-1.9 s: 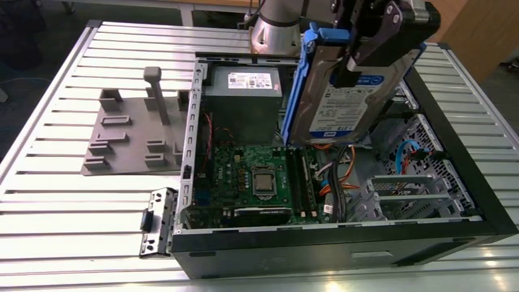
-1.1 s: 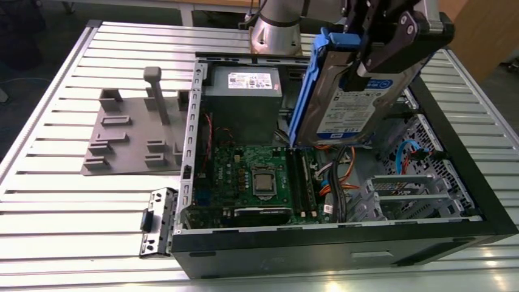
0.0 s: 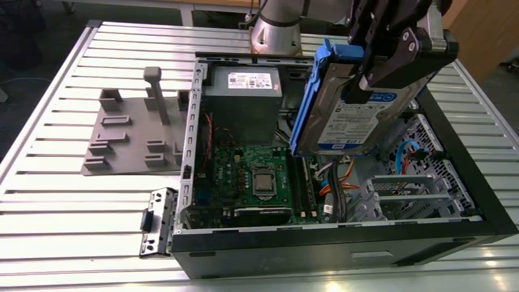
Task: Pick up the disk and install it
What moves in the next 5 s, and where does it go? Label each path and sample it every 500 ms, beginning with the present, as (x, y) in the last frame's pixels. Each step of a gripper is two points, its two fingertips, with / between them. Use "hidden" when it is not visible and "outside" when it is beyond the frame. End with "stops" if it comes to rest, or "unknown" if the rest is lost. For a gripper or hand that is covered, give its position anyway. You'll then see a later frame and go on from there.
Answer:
hard disk in blue caddy: (357, 103) (364, 105) (372, 107) (380, 109) (387, 110) (393, 111) (400, 112) (407, 113) (414, 114) (420, 116) (427, 122)
gripper: (349, 82)/(355, 101) (358, 84)/(365, 104) (365, 86)/(372, 106) (372, 87)/(380, 107) (379, 88)/(387, 108) (386, 89)/(395, 110) (394, 90)/(403, 110) (402, 91)/(411, 111) (410, 92)/(419, 112) (416, 96)/(426, 116) (423, 101)/(433, 122)

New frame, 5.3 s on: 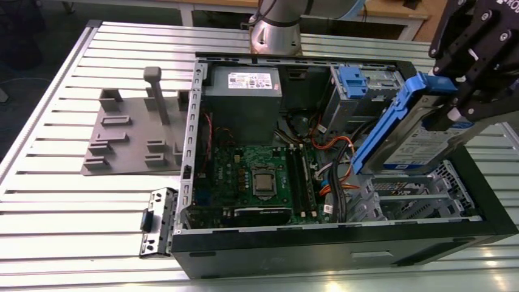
hard disk in blue caddy: (432, 127) (443, 129) (454, 133) (456, 136) (457, 139) (459, 142) (460, 145) (460, 145) (458, 143) (454, 145) (451, 148)
gripper: (428, 105)/(438, 126) (442, 109)/(453, 130) (458, 112)/(469, 133) (463, 117)/(475, 138) (466, 124)/(478, 145) (466, 124)/(479, 145) (466, 124)/(479, 146) (466, 124)/(479, 146) (463, 122)/(475, 143) (459, 125)/(470, 146) (456, 129)/(466, 150)

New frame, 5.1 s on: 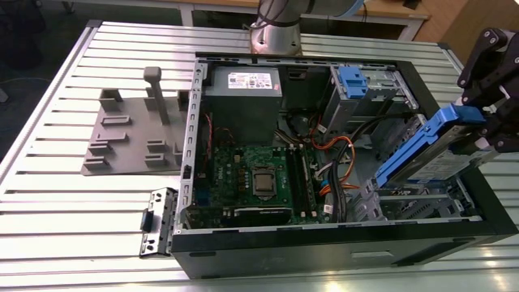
hard disk in blue caddy: (451, 148) (450, 150) (448, 152) (445, 156) (441, 159) (438, 162) (436, 164) (429, 170) (399, 198) stops
gripper: (456, 129)/(466, 150) (455, 131)/(466, 152) (453, 134)/(464, 155) (450, 139)/(460, 159) (445, 144)/(455, 164) (441, 148)/(450, 169) (438, 151)/(447, 171) (438, 151)/(447, 172) (437, 149)/(448, 174) (438, 154)/(445, 169) (441, 160)/(442, 162)

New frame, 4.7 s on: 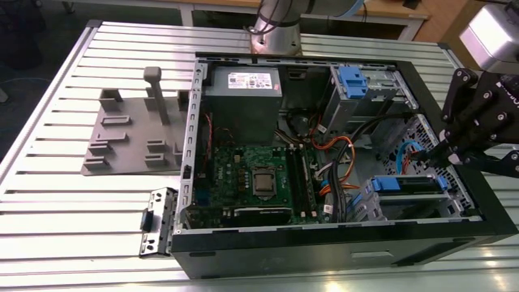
gripper: (439, 156)/(444, 167) (442, 161)/(442, 161) (442, 161)/(442, 161) (442, 162)/(442, 162) (447, 165)/(447, 165) (451, 169)/(451, 169) (452, 172)/(452, 173) (452, 175)/(452, 175) (452, 175)/(453, 175) (452, 172)/(452, 172) (453, 167)/(453, 167)

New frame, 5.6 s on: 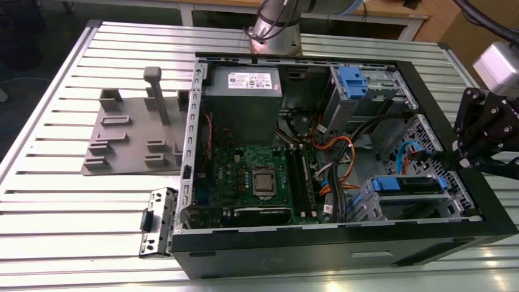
gripper: (456, 166)/(456, 167) (456, 166)/(456, 167) (454, 164)/(457, 169) (452, 158)/(460, 175) (451, 156)/(462, 177) (451, 156)/(461, 177) (449, 154)/(460, 174) (448, 152)/(458, 173) (446, 150)/(456, 170) (444, 148)/(454, 167) (442, 144)/(451, 163)

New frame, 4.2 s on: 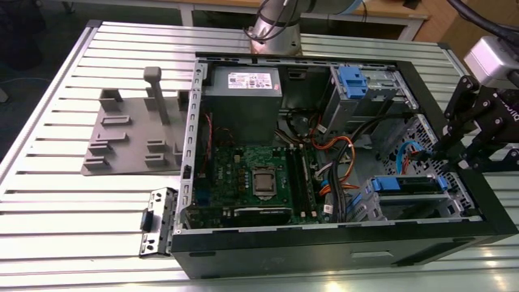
gripper: (445, 149)/(455, 169) (444, 147)/(453, 166) (441, 142)/(450, 161) (440, 140)/(449, 159) (439, 142)/(448, 160) (440, 145)/(449, 163) (440, 146)/(450, 163) (441, 148)/(448, 161) (443, 152)/(446, 157) stops

